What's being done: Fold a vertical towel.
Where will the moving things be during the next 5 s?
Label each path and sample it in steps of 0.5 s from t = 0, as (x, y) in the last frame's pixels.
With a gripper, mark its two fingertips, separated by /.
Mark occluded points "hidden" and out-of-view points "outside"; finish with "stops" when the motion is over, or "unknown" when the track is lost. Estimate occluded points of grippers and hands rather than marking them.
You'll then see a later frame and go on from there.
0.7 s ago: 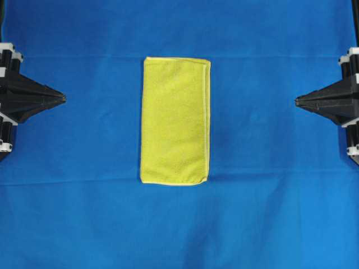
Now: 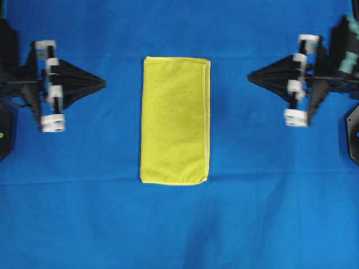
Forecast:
yellow towel: (176, 121) (176, 121) (176, 121) (176, 120) (179, 114) (182, 105) (182, 97) (183, 102) (183, 118) (184, 121) (184, 121)
robot's left gripper: (103, 82)/(104, 87) (130, 55)/(142, 84) (145, 52)/(159, 77) (154, 61)/(156, 65) (157, 61)/(159, 65) (162, 33)/(165, 38) (158, 30)/(161, 34) (154, 53)/(156, 58) (156, 107)/(156, 112) (154, 126)/(154, 131) (156, 129)/(157, 135)
robot's right gripper: (249, 86)/(252, 74) (211, 72)/(223, 44) (199, 76)/(210, 51) (202, 69)/(206, 60) (204, 69)/(208, 59) (210, 50)/(215, 40) (207, 38)/(212, 28) (211, 67)/(214, 55) (217, 113)/(219, 101) (212, 127)/(214, 115) (212, 130)/(213, 119)

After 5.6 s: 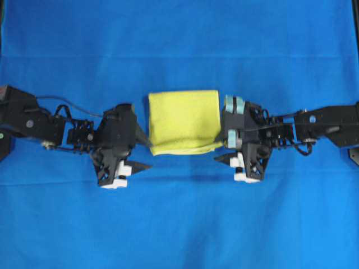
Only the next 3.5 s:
robot's left gripper: (152, 142)/(151, 168) (143, 138)/(140, 167) (112, 111)/(107, 145) (53, 95)/(47, 129) (40, 96)/(35, 127) stops
robot's right gripper: (216, 164)/(216, 134) (219, 162)/(218, 127) (262, 130)/(260, 88) (320, 114)/(319, 72) (319, 118)/(319, 80) stops

